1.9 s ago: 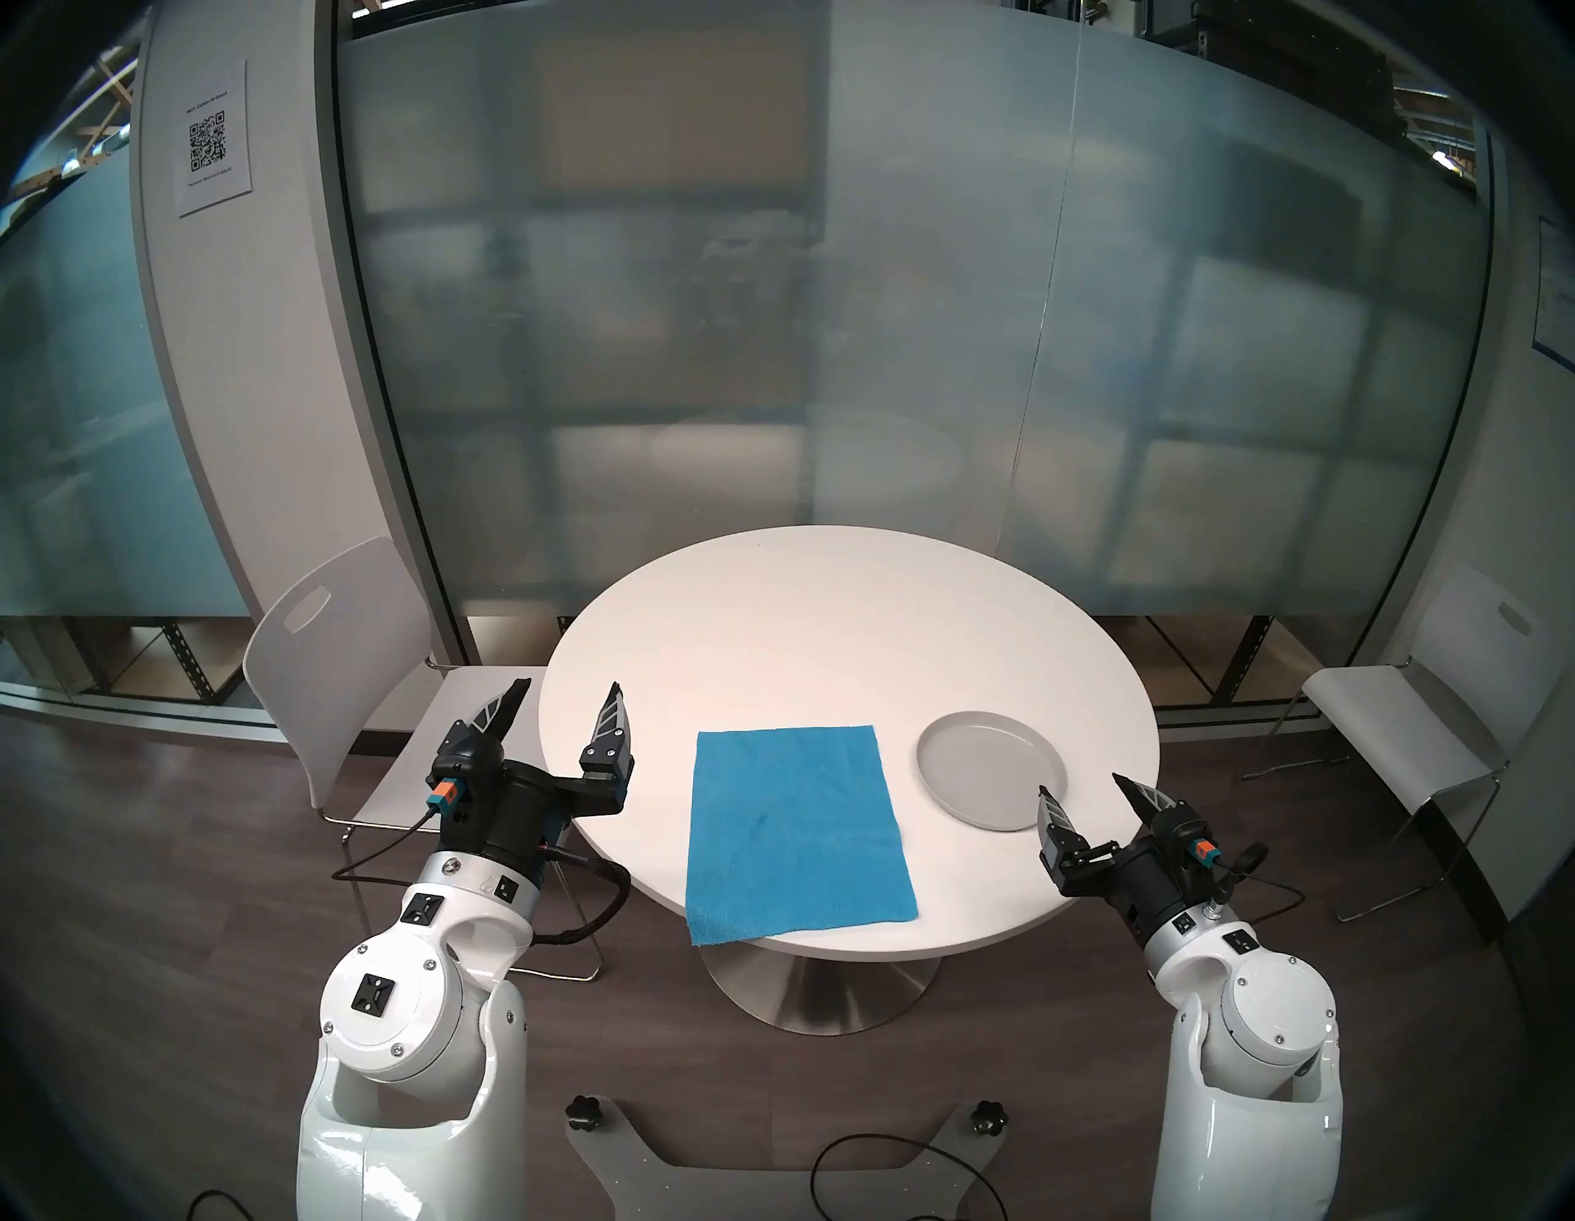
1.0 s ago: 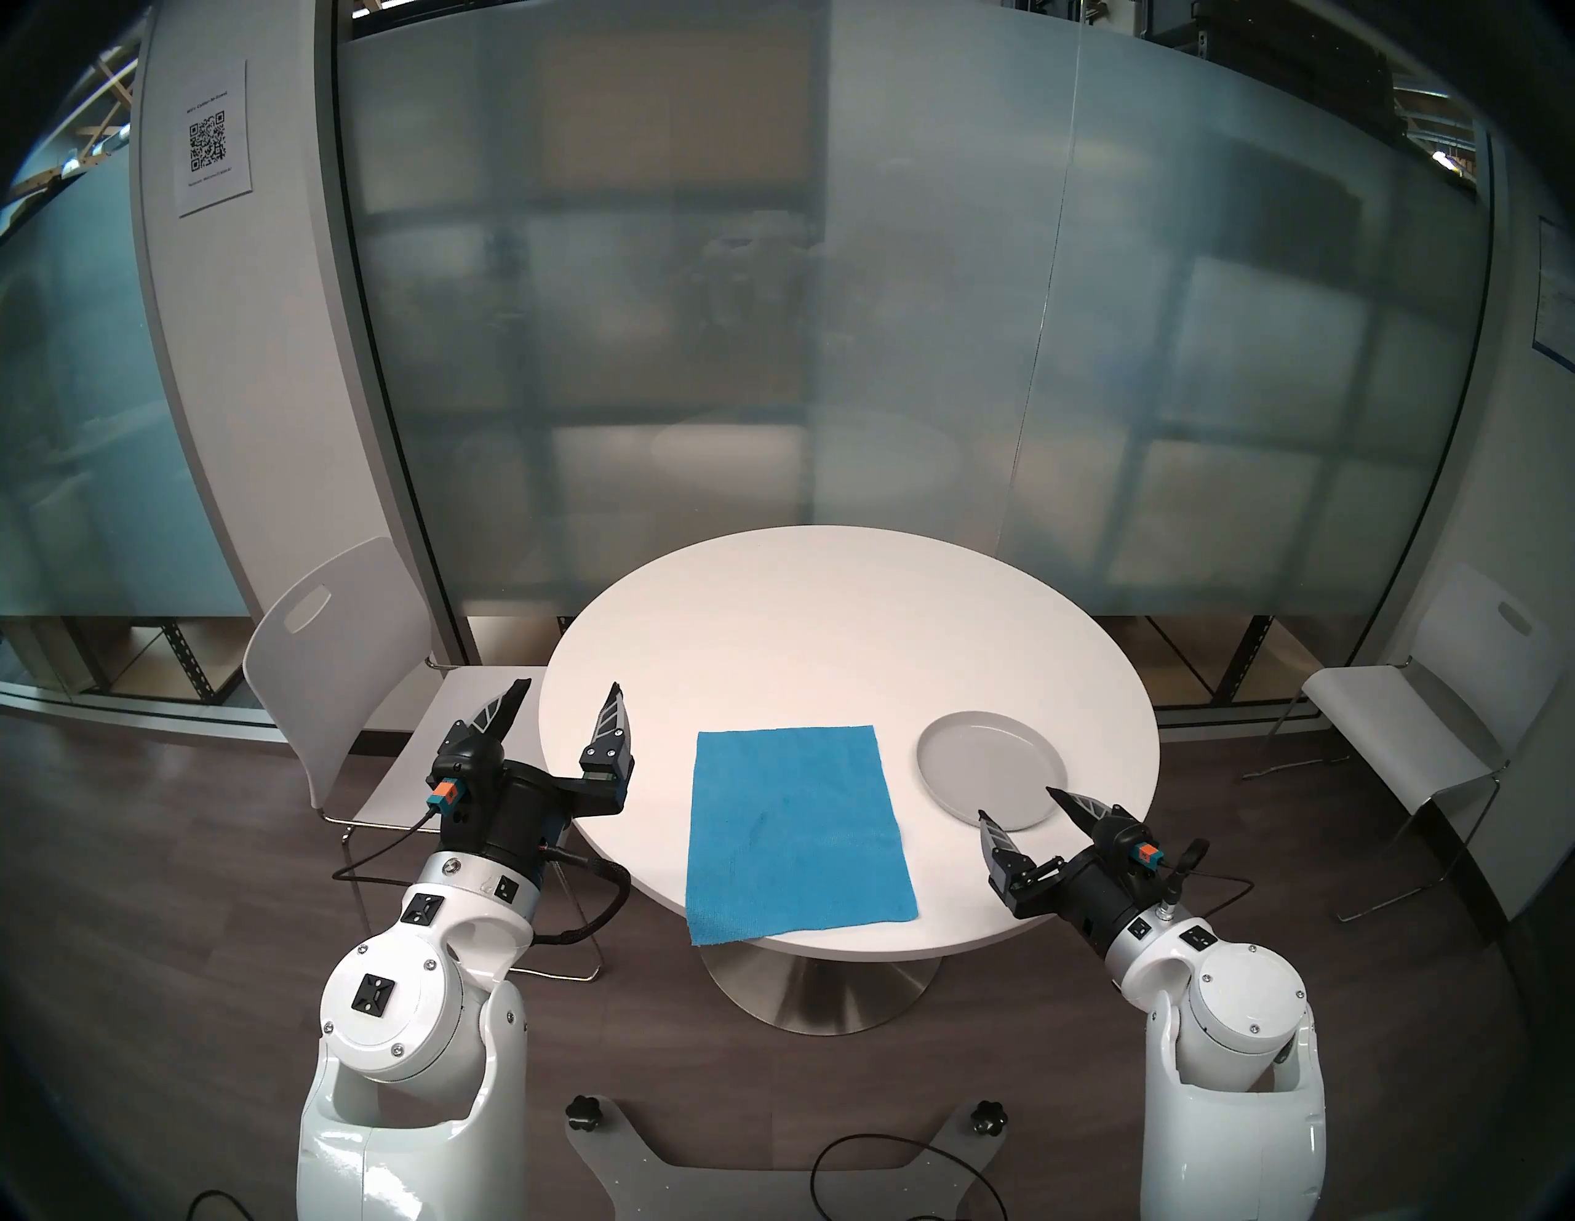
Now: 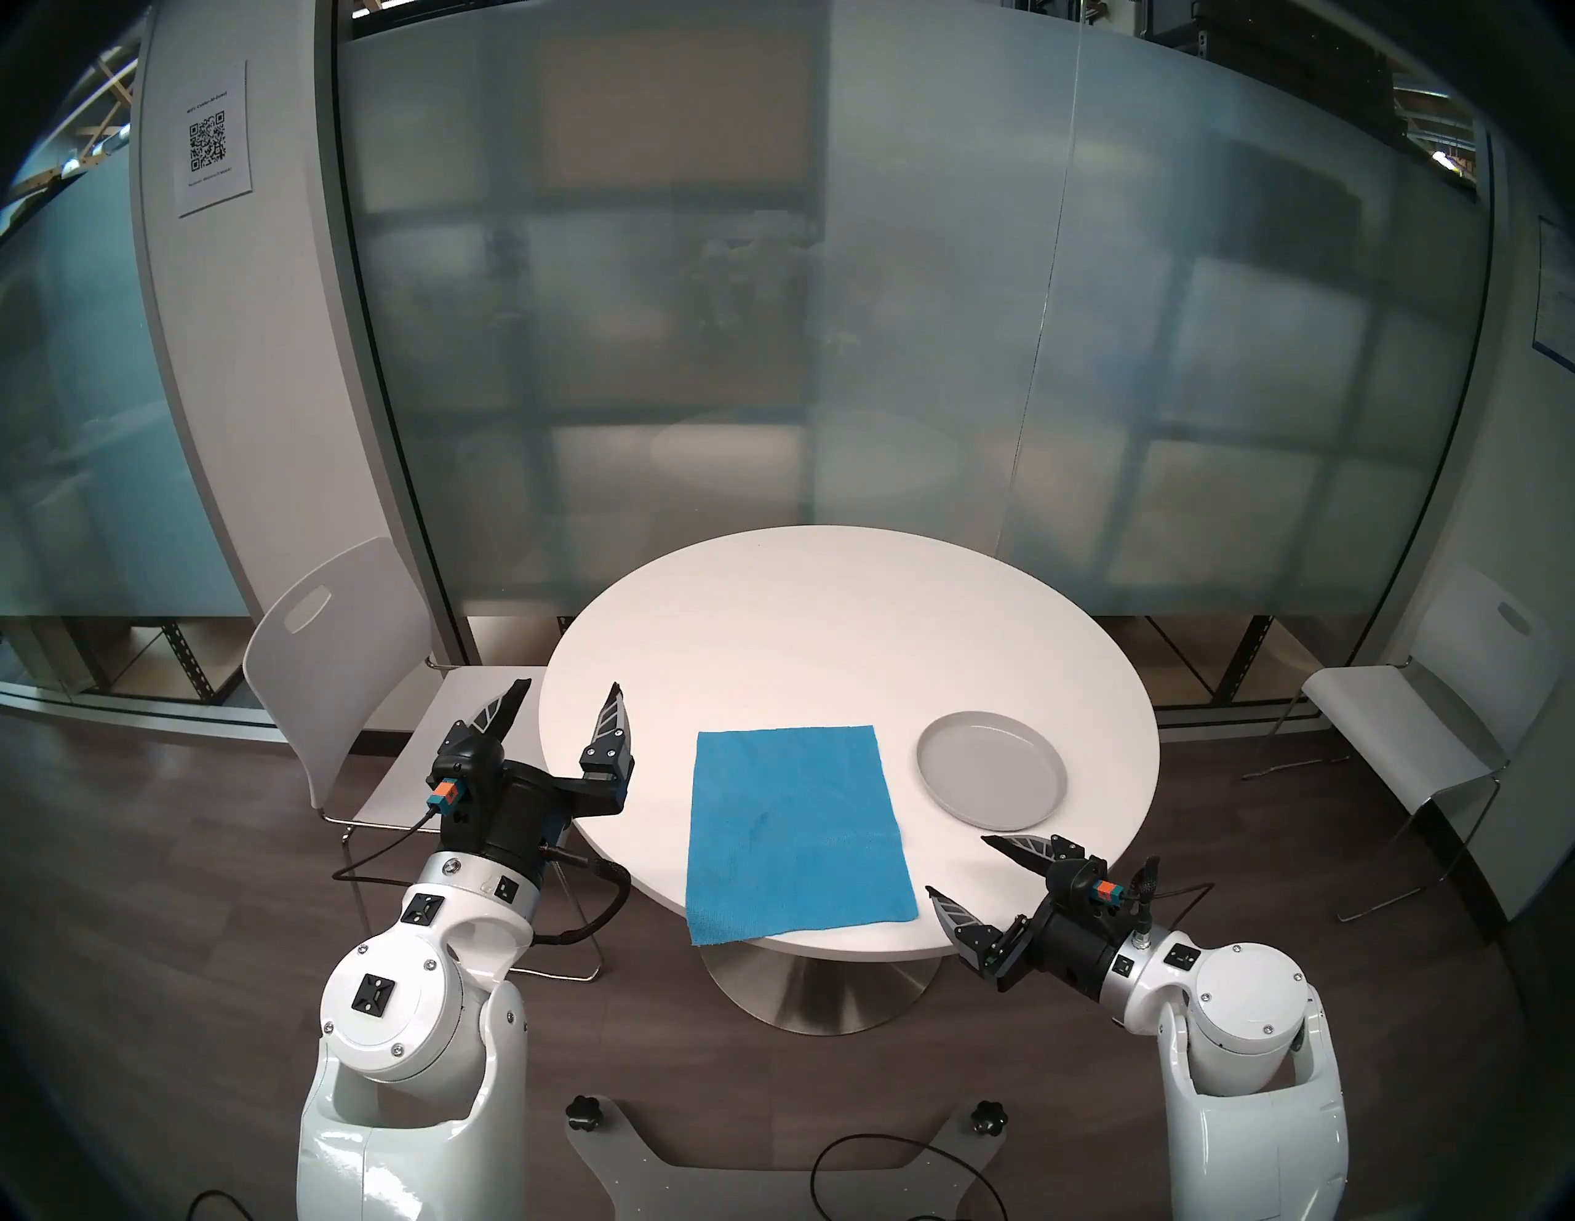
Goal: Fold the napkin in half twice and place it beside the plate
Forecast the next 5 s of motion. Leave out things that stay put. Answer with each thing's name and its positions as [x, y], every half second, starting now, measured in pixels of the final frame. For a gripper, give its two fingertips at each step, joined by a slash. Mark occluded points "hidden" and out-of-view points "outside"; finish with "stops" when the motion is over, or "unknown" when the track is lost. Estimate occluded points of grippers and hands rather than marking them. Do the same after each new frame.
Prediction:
robot's right gripper: [985, 840]/[930, 889] [957, 851]/[905, 902] [925, 852]/[876, 908] [911, 865]/[867, 924] [904, 876]/[865, 932] [899, 880]/[864, 935] [892, 882]/[861, 933] [887, 890]/[871, 918] [899, 865]/[865, 927] [879, 883]/[854, 936] [866, 896]/[849, 938]

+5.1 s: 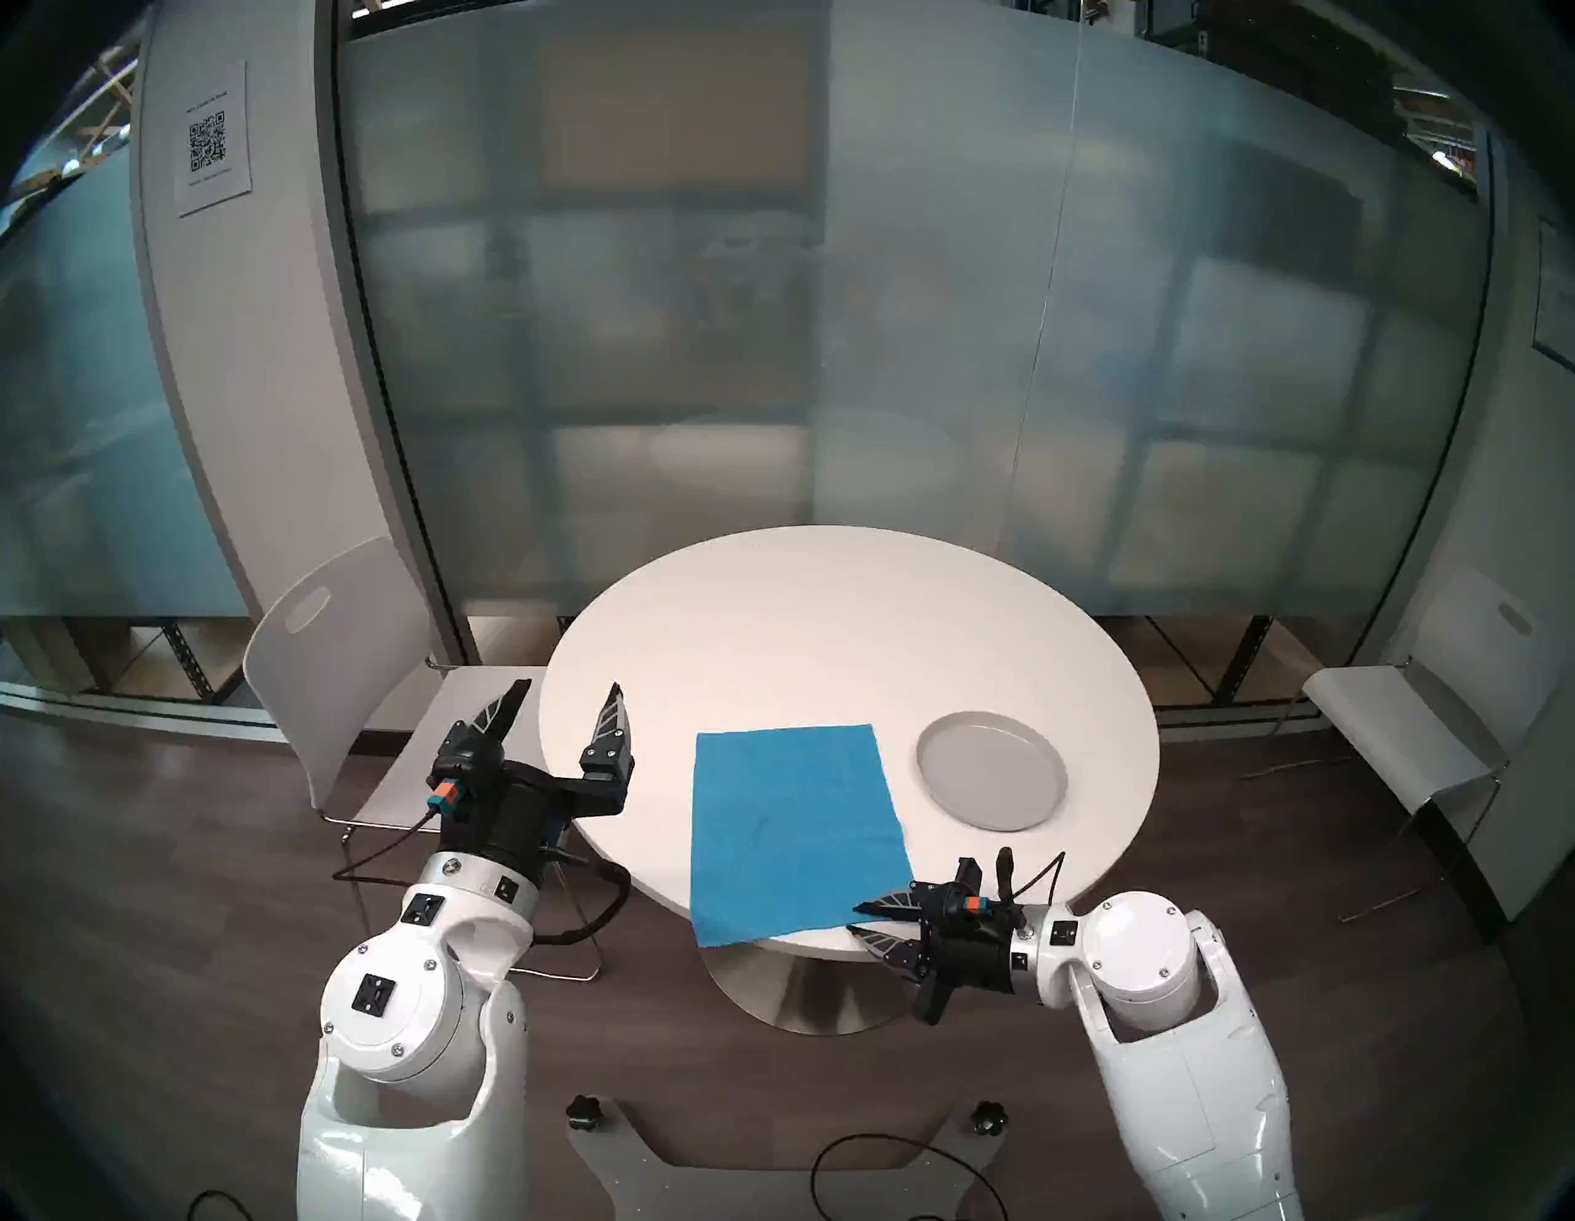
robot's right gripper: [863, 899]/[849, 935] [860, 909]/[850, 939] [860, 906]/[851, 935] [859, 904]/[851, 933] [855, 905]/[849, 927] [856, 901]/[851, 920] [853, 900]/[850, 914] [839, 913]/[837, 920] [826, 923]/[826, 927] [814, 914]/[813, 917] [807, 900]/[806, 903]

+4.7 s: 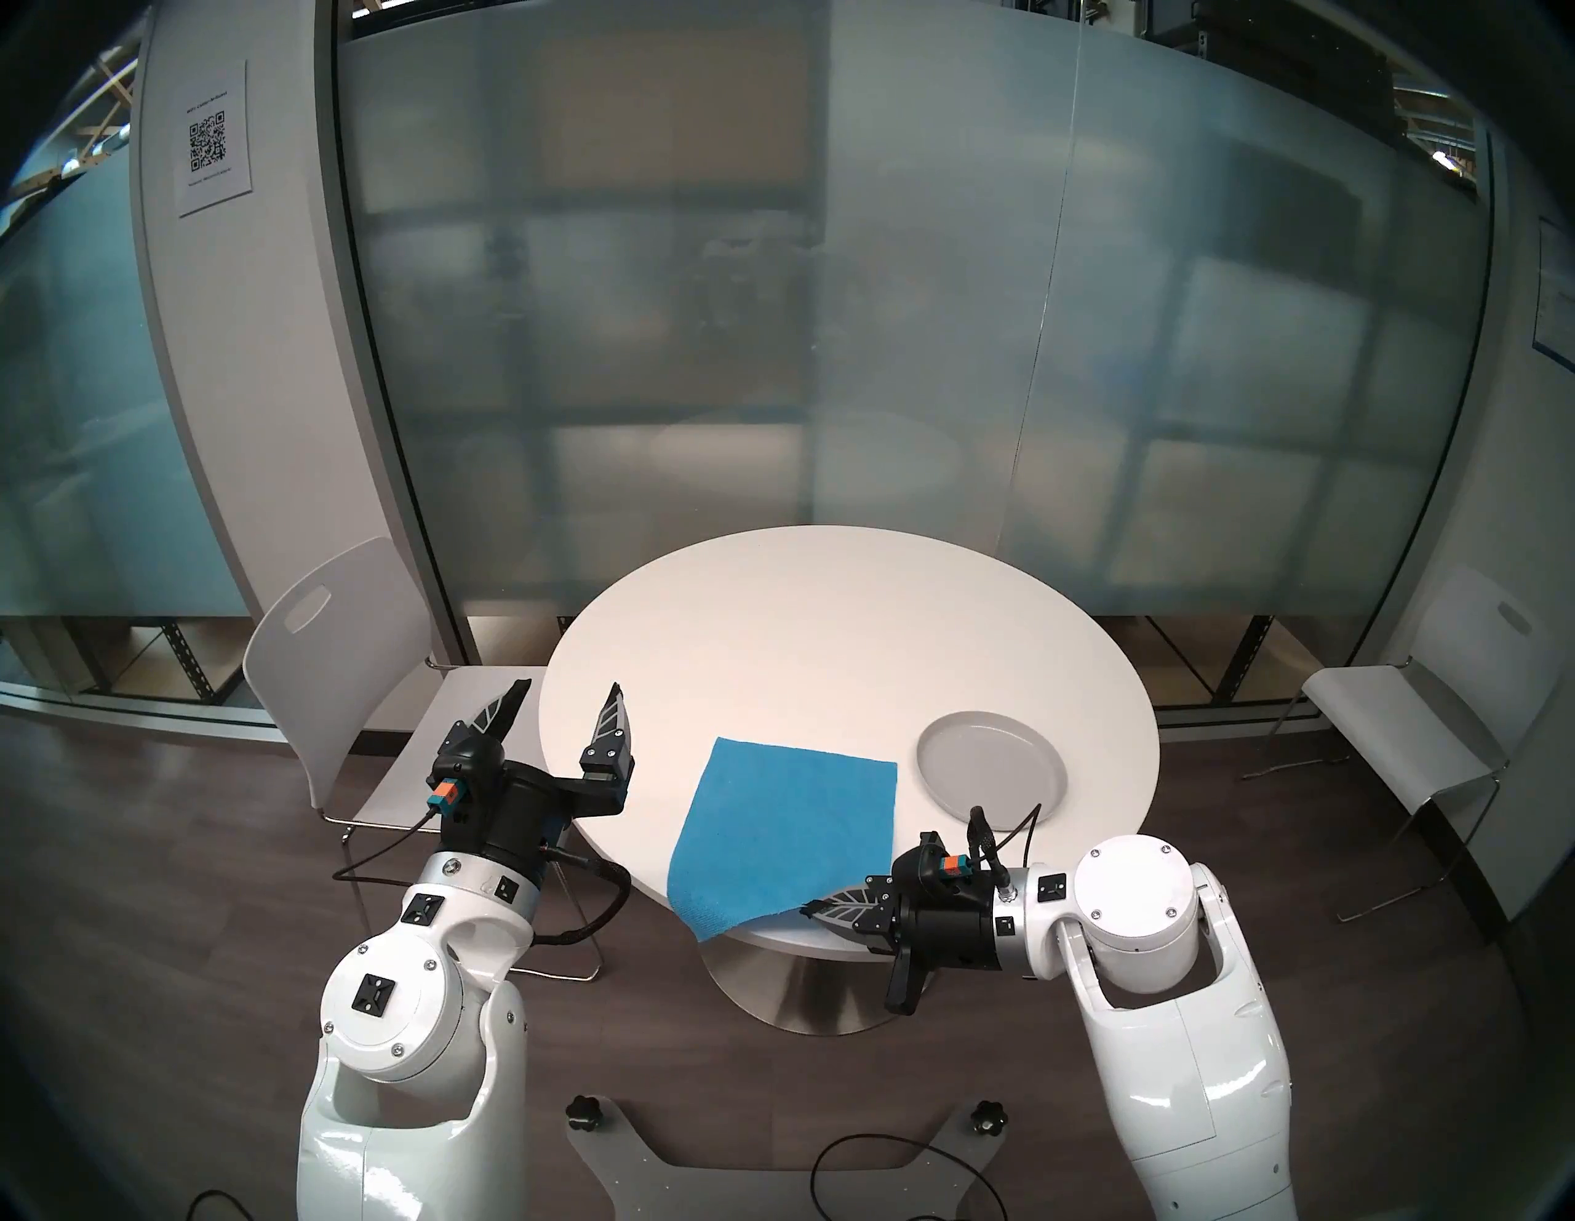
robot's right gripper: [812, 907]/[812, 910] [799, 904]/[798, 907] [782, 920]/[781, 923] [785, 901]/[784, 904] [801, 860]/[800, 863] [812, 823]/[811, 825] [829, 790]/[828, 792] [834, 777]/[832, 779] stops

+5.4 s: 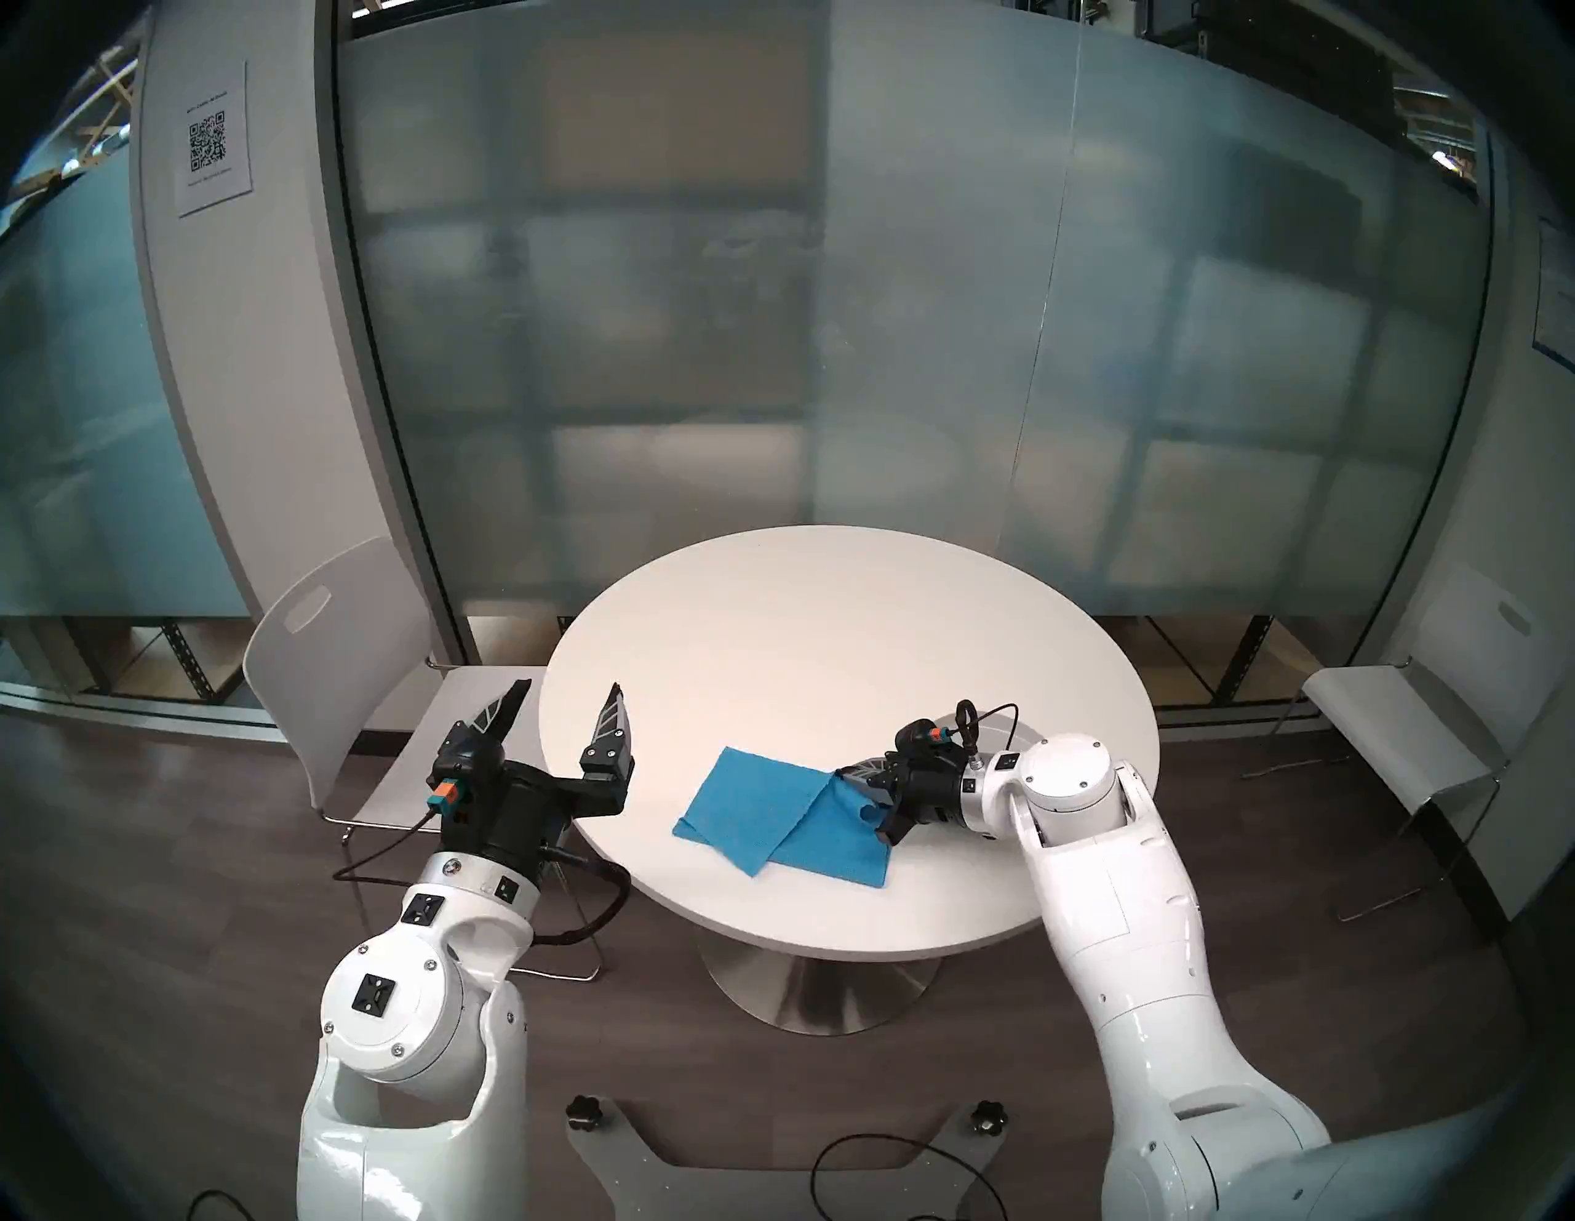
robot's left gripper: [529, 682]/[615, 684] [529, 682]/[615, 684] [529, 682]/[615, 684] [529, 682]/[615, 684] [530, 681]/[617, 684] [564, 672]/[645, 678] [620, 680]/[691, 701] [647, 697]/[711, 728] [657, 752]/[715, 793] [670, 778]/[707, 807] [695, 813]/[710, 825]

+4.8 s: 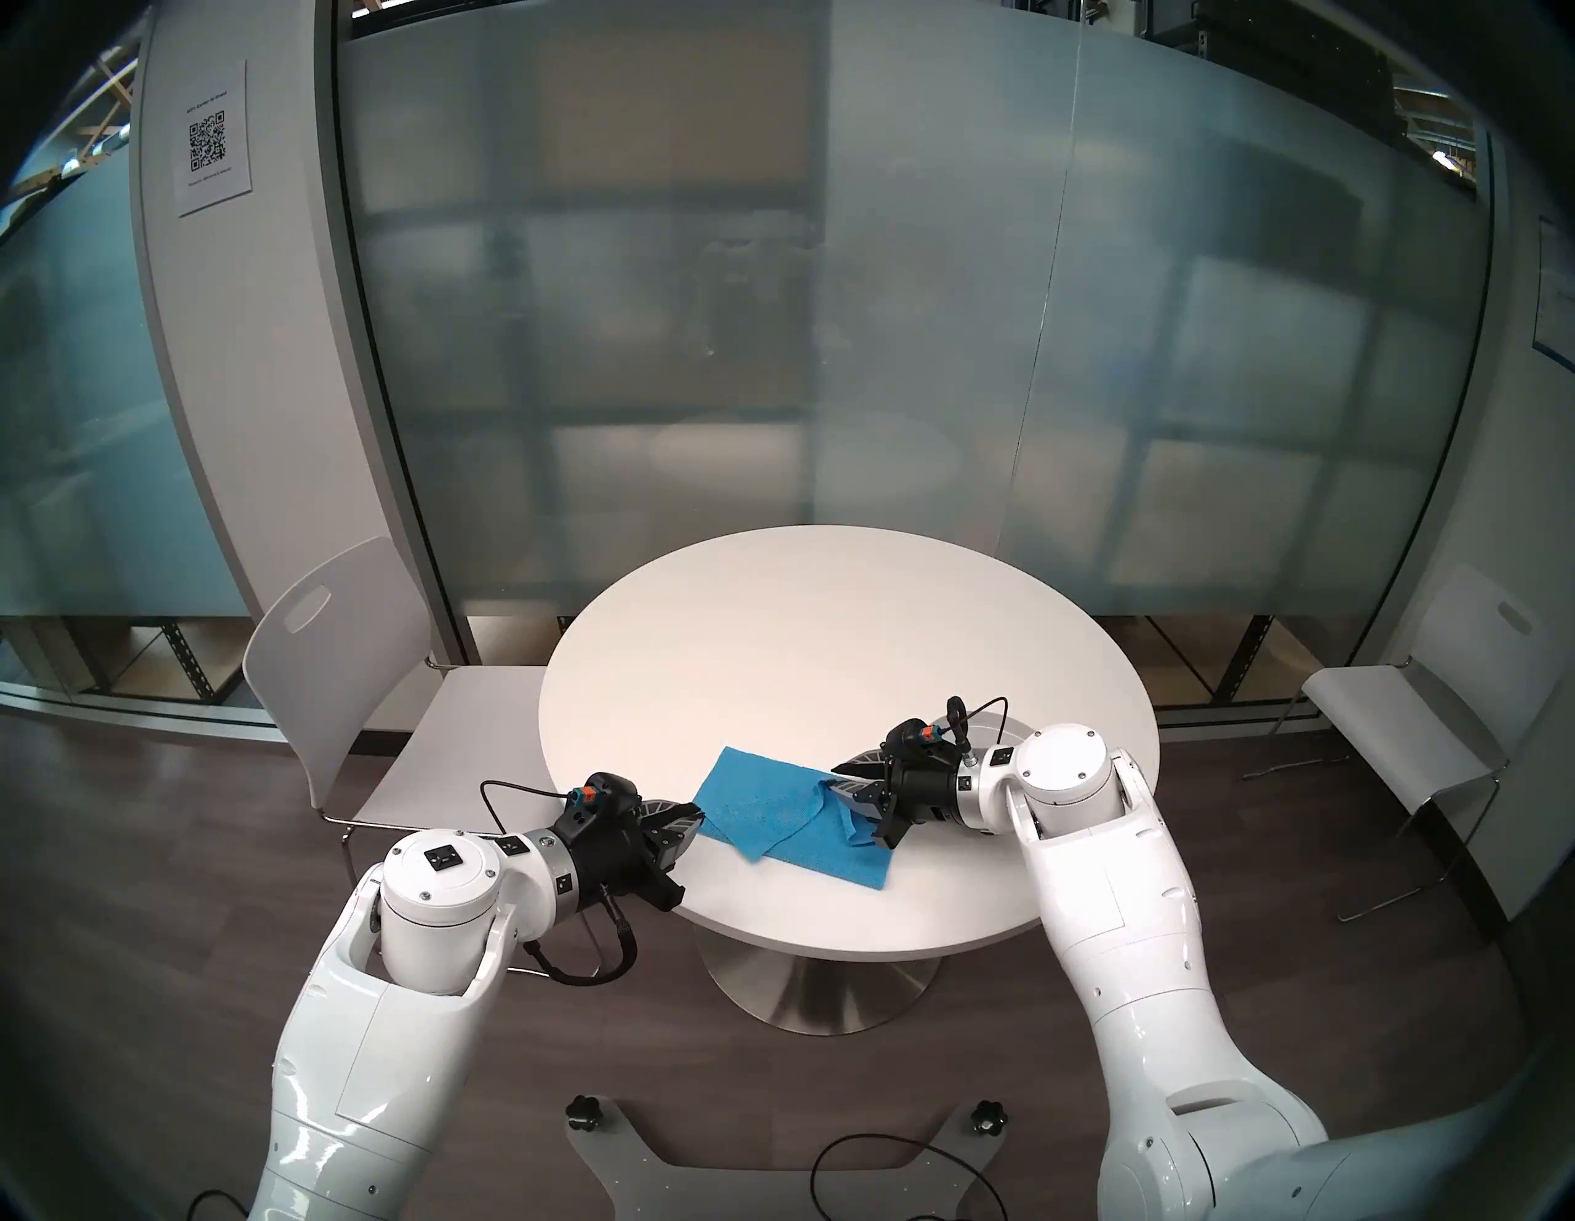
robot's left gripper: [690, 801]/[710, 817] [695, 815]/[708, 825] [700, 799]/[712, 808] [699, 805]/[707, 811] [695, 814]/[701, 819] [697, 825]/[702, 828] stops
robot's right gripper: [839, 767]/[826, 788] [838, 768]/[825, 789] [836, 771]/[824, 793] [837, 773]/[825, 795] [837, 773]/[825, 795] [837, 775]/[825, 797] [852, 766]/[840, 787] [873, 750]/[860, 772] [865, 756]/[852, 779] [863, 756]/[849, 779] [890, 736]/[869, 767]

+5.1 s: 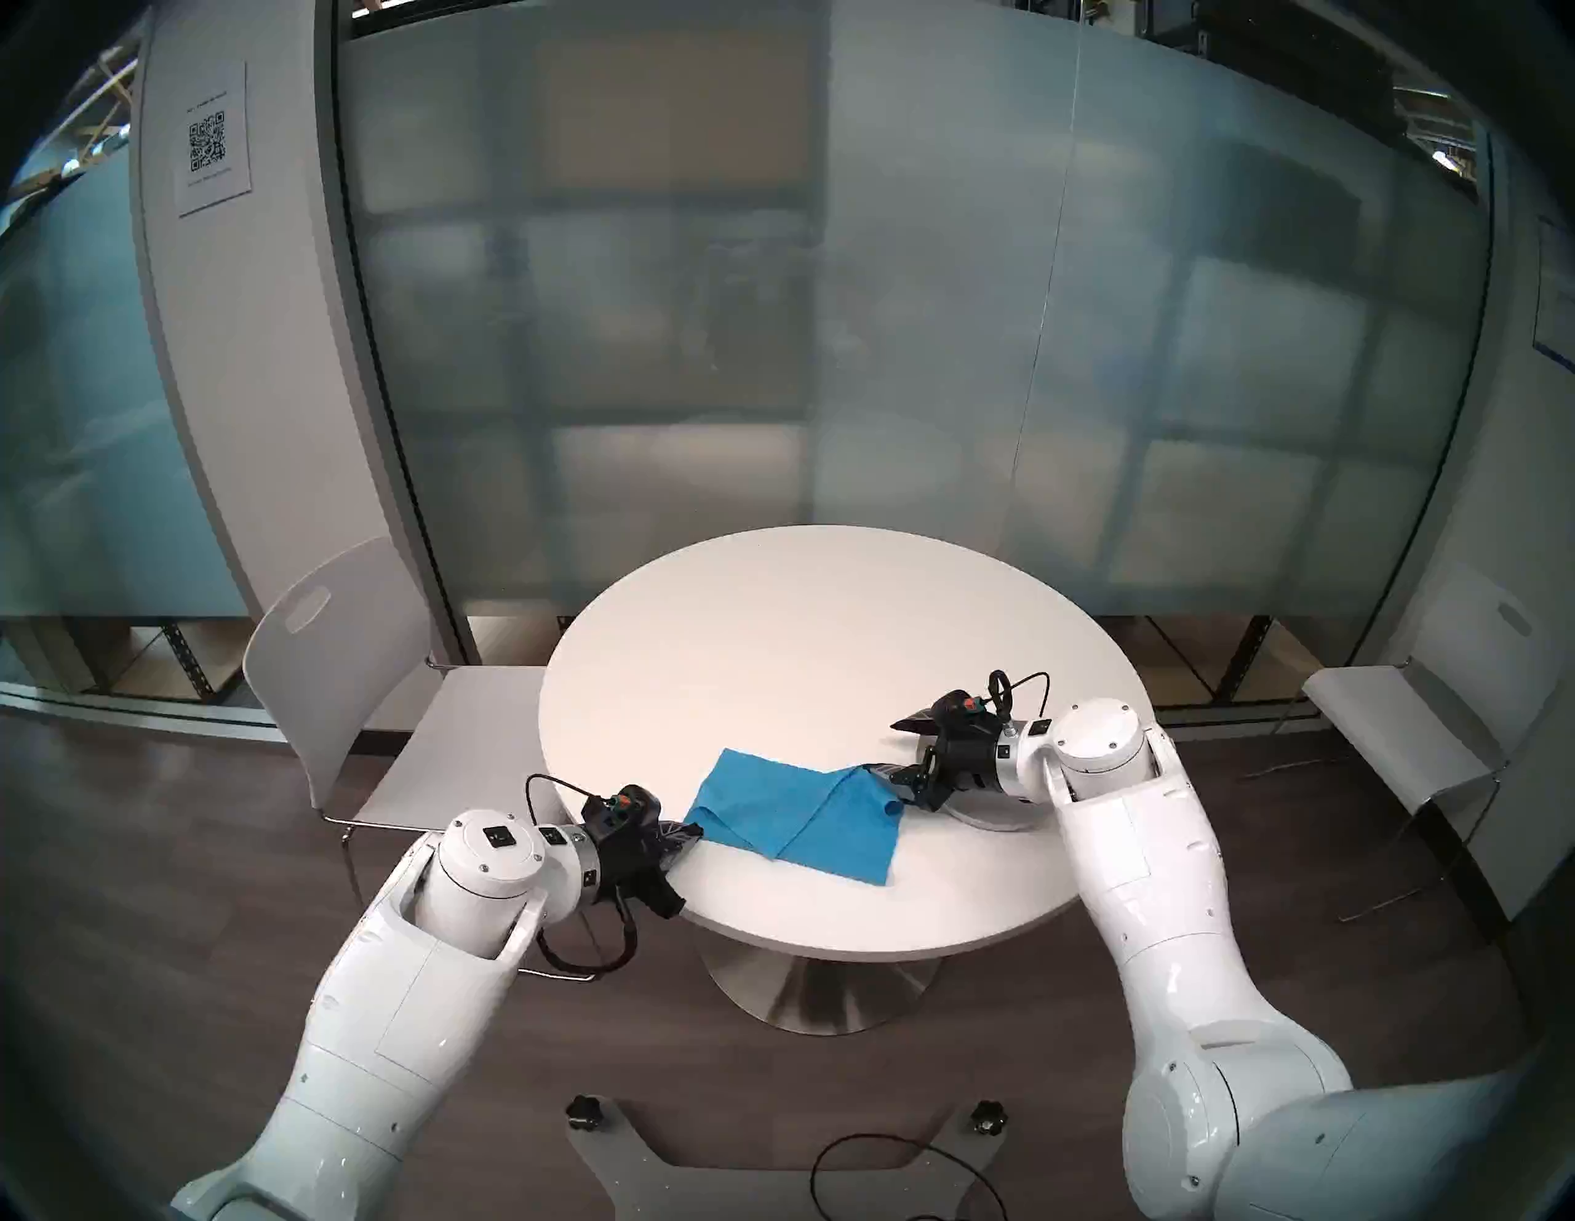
robot's left gripper: [697, 832]/[699, 834] [697, 834]/[698, 836] [695, 837]/[697, 839] [693, 838]/[694, 840] [691, 840]/[692, 842] [690, 839]/[691, 842] [692, 842]/[693, 844] [698, 856]/[699, 859] stops
robot's right gripper: [893, 729]/[869, 765] [892, 713]/[866, 752] [883, 715]/[856, 754] [904, 722]/[872, 747] [879, 714]/[851, 745] [847, 759]/[830, 816] [822, 796]/[814, 864] [797, 812]/[795, 882] [803, 824]/[806, 881] [802, 835]/[807, 886] [795, 851]/[802, 898]

